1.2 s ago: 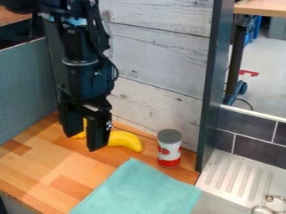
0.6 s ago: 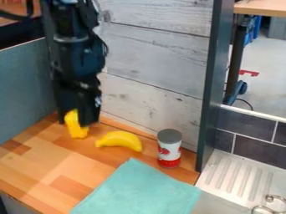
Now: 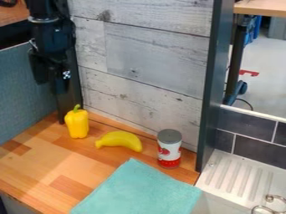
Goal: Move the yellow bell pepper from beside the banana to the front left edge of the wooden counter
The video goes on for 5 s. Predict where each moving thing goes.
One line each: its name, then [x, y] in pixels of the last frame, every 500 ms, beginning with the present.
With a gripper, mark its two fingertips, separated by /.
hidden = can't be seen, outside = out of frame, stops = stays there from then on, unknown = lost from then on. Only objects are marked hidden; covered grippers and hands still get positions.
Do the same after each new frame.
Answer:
yellow bell pepper: [77, 123] [77, 123] [77, 123] [77, 123] [76, 122] [76, 122] [73, 122] [61, 125] [34, 145] [21, 146] [13, 156]
black robot gripper: [42, 83]/[62, 93] [49, 89]/[66, 98] [55, 98]/[73, 108] [60, 104]/[78, 112] [64, 109]/[81, 117] [69, 111]/[78, 114] [68, 110]/[73, 111] [57, 111]/[61, 112] [30, 130]/[36, 132] [18, 132]/[23, 134] [9, 143]/[14, 144]

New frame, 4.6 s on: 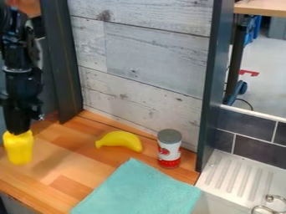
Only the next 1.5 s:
yellow bell pepper: [19, 146] [12, 158] [12, 161] [12, 162]
black robot gripper: [15, 133]/[20, 134] [7, 145]/[13, 146] [3, 146]/[14, 149] [2, 122]/[23, 129]

